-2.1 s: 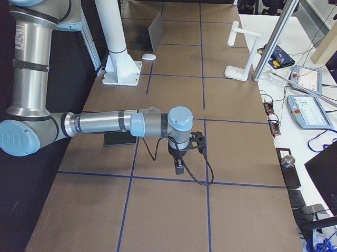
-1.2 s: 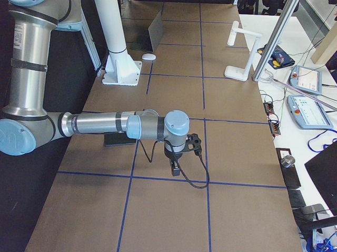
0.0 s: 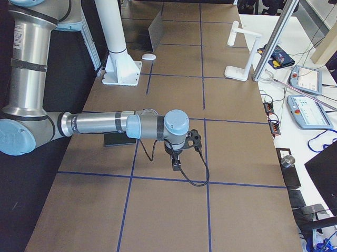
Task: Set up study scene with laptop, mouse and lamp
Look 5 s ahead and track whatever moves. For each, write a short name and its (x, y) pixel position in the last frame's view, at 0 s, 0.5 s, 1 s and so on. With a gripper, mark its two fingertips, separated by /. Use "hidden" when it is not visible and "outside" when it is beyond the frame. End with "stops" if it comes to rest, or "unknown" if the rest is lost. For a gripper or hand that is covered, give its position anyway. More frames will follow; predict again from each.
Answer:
grey laptop: (149, 35) (149, 35) (149, 35) (149, 35) (149, 35) (149, 35) (149, 35) (151, 34) (158, 31) (165, 30) (178, 35)
robot's left gripper: outside outside/(175, 4) (167, 2)/(170, 5) (160, 6)/(166, 10) (154, 8)/(161, 12) (151, 13)/(159, 17) (148, 18)/(157, 21) (150, 21)/(155, 23) (161, 18)/(161, 18) (170, 13)/(170, 13) (184, 18)/(184, 18)

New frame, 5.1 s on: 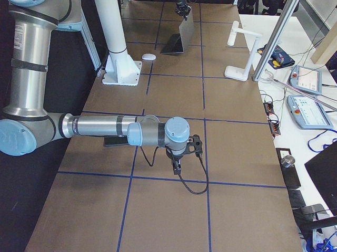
grey laptop: (180, 36) (185, 47) (190, 57) (194, 67) stops
robot's left gripper: (186, 20)/(186, 20) (200, 32)/(200, 31) (204, 41)/(205, 41) (203, 49)/(203, 48) (203, 52)/(204, 51) (204, 51)/(206, 51) (203, 49)/(213, 47) (197, 43)/(207, 42) (192, 39)/(202, 39) (185, 41)/(194, 42) (170, 38)/(178, 41)
robot's right gripper: (173, 152)/(176, 170) (173, 151)/(176, 169) (173, 151)/(176, 169) (173, 150)/(175, 168) (173, 150)/(175, 168) (173, 149)/(175, 167) (173, 146)/(176, 164) (171, 134)/(172, 151) (157, 131)/(156, 146) (145, 136)/(144, 151) (138, 133)/(136, 147)

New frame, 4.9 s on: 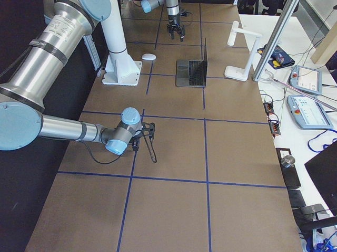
black mouse pad: (120, 138) (120, 138) (120, 138) (120, 138) (122, 135) (131, 124) (144, 115) (166, 107) (187, 100) (192, 99) (194, 98)
robot's left gripper: (174, 39)/(181, 41) (165, 38)/(172, 41) (164, 38)/(171, 41) (164, 36)/(171, 39) (164, 35)/(171, 38) (164, 35)/(171, 37) (160, 35)/(165, 40) (153, 36)/(155, 42) (149, 36)/(150, 42) (144, 38)/(144, 44) (145, 41)/(142, 48)
robot's right gripper: (139, 134)/(138, 148) (133, 134)/(131, 146) (129, 138)/(128, 148) (129, 140)/(128, 147) (130, 139)/(130, 140) (142, 125)/(142, 125) (159, 117)/(159, 117) (179, 107)/(179, 108) (197, 104)/(197, 104) (201, 103)/(201, 103) (202, 99)/(202, 103)

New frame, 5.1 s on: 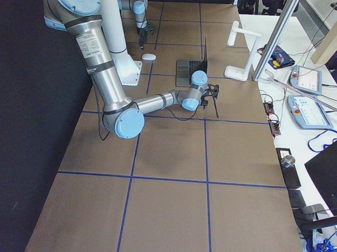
white computer mouse: (149, 57) (149, 57) (149, 57) (149, 57) (149, 57) (151, 57) (155, 58) (160, 59) (170, 68) (183, 81) (192, 90)
robot's left gripper: (145, 42)/(142, 48) (146, 47)/(143, 53) (148, 49)/(145, 56) (150, 52)/(147, 58) (150, 53)/(147, 59) (150, 55)/(149, 59) (153, 54)/(151, 58) (160, 55)/(159, 59) (171, 65)/(170, 69) (186, 81)/(186, 86) (195, 89)/(196, 93)
robot's right gripper: (203, 98)/(202, 103) (206, 94)/(203, 107) (206, 94)/(203, 107) (206, 94)/(203, 107) (206, 95)/(202, 108) (205, 94)/(202, 107) (205, 94)/(202, 107) (205, 96)/(201, 109) (205, 99)/(201, 113) (204, 102)/(200, 115) (203, 103)/(199, 116)

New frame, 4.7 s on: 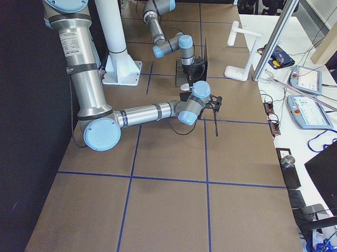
white computer mouse: (189, 87) (195, 92) (194, 94) (193, 96) stops
robot's left gripper: (190, 85)/(191, 89) (197, 89)/(197, 94) (197, 91)/(197, 96) (194, 93)/(194, 97) (193, 93)/(193, 99) (194, 92)/(193, 99) (193, 88)/(193, 94) (188, 70)/(188, 74) (186, 53)/(185, 57) (189, 36)/(186, 39) (195, 17)/(191, 21)
robot's right gripper: (204, 102)/(200, 115) (203, 103)/(199, 116) (202, 102)/(198, 116) (202, 102)/(198, 116) (202, 102)/(198, 116) (202, 102)/(198, 116) (203, 102)/(198, 116) (205, 103)/(200, 116) (206, 105)/(201, 119) (199, 121)/(196, 137) (189, 149)/(191, 166)

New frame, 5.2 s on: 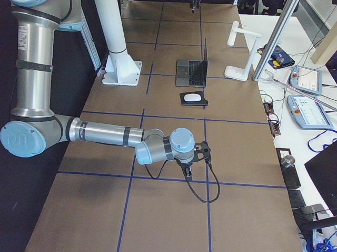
robot's left gripper: (197, 8)/(193, 12) outside outside outside outside outside outside outside outside stops
robot's right gripper: (185, 158)/(188, 175) (182, 160)/(185, 178) (181, 155)/(185, 173) (180, 157)/(183, 175) (179, 162)/(181, 180) (180, 163)/(181, 181) (180, 162)/(181, 180) (179, 161)/(180, 180) (176, 161)/(177, 180) (174, 162)/(176, 180) (174, 163)/(175, 182)

